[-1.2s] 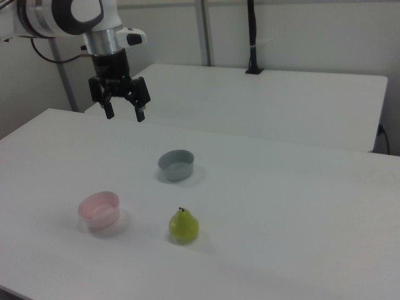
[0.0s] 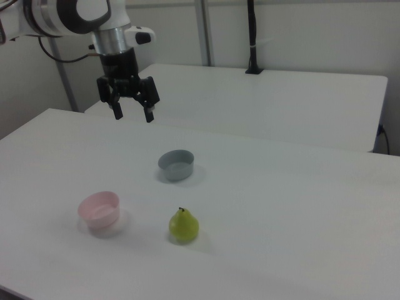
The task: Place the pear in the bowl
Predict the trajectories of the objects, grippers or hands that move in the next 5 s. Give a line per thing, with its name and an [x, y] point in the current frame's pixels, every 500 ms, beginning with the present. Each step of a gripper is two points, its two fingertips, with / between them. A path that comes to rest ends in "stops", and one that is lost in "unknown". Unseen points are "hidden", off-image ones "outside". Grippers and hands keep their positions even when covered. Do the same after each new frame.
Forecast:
green pear: [184, 226] [184, 226] [184, 226] [184, 226] [183, 225] [181, 225] [179, 216] [177, 181] [171, 147] [144, 127] [124, 139]
gripper: [149, 121]/[121, 119] [178, 148]/[146, 145] [188, 193]/[156, 189] [191, 218]/[160, 214] [197, 228]/[167, 223] [195, 230]/[166, 225] [195, 228]/[168, 224] [196, 197]/[168, 194] [187, 151]/[159, 150] [155, 129]/[128, 129] [118, 122]/[91, 123]

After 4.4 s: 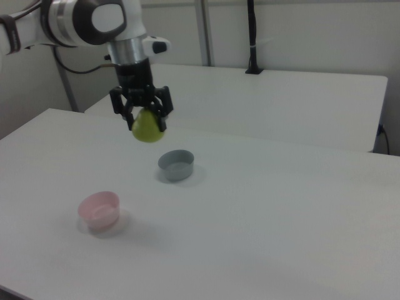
green pear: [148, 125] [128, 137] [109, 148] [89, 160] [96, 188] [98, 194] [99, 199] [100, 202] [101, 206] stops
gripper: [164, 131]/[136, 130] [123, 122]/[97, 123] [100, 127]/[73, 129] [103, 162]/[76, 163] [109, 191]/[84, 193] [111, 198]/[87, 200] [112, 202]/[87, 203] [112, 201]/[86, 203] [113, 191]/[86, 193] [112, 150]/[85, 152] [126, 119]/[100, 119]

